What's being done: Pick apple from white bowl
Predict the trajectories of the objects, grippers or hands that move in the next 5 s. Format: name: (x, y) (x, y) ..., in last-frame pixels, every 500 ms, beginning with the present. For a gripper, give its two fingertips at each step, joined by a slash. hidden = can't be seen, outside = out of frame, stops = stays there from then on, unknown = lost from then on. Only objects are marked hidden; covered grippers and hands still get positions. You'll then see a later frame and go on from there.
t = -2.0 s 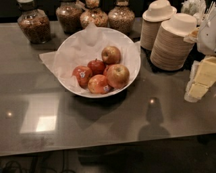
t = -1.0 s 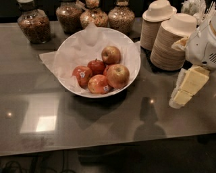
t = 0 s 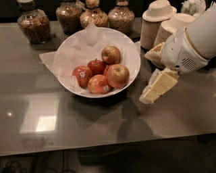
robot gripper: (143, 100)/(146, 56) (138, 100)/(141, 53) (133, 99)/(137, 51) (129, 98)/(133, 49) (125, 98)/(129, 50) (124, 98)/(127, 51) (121, 95)/(125, 54) (120, 95)/(124, 56) (120, 92)/(122, 60) (119, 89)/(119, 65) (119, 88)/(118, 67)

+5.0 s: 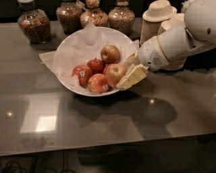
large red-yellow apple: (117, 76) (114, 77) (114, 77) (115, 77) (118, 77) (119, 77) (119, 76) (125, 73) (127, 72) stops
white paper-lined bowl: (97, 62) (97, 62) (97, 62) (97, 62) (97, 63) (97, 64) (97, 64) (98, 66) stops
brownish-green apple: (110, 55) (111, 55) (111, 55) (110, 55) (108, 55) (107, 55) (107, 55) (103, 56) stops
small dark red apple: (96, 67) (96, 67) (97, 67) (97, 67) (96, 69) (96, 69) (96, 69) (95, 72) stops
red apple with sticker: (82, 75) (81, 74) (82, 74) (83, 76) (83, 78) (84, 80) (84, 79) (88, 83) (89, 84) stops
orange-red apple with sticker: (99, 84) (97, 83) (96, 83) (98, 84) (100, 85) (102, 86) (102, 85) (108, 86) (110, 86) stops
robot gripper: (119, 88)/(118, 67) (119, 88)/(117, 68) (119, 89)/(117, 69) (121, 88)/(119, 68) (124, 86)/(121, 68) (125, 85)/(123, 68) (125, 84)/(122, 67) (129, 87)/(128, 57) (129, 86)/(128, 57) (126, 83)/(125, 61) (123, 80)/(122, 65)

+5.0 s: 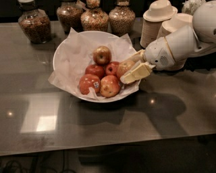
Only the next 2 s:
large red-yellow apple: (128, 72) (128, 72) (124, 64) (119, 54) (115, 45)
robot gripper: (123, 80)/(122, 65) (123, 80)/(122, 65) (119, 73)/(118, 56) (115, 64)/(114, 44) (112, 56)/(112, 34)

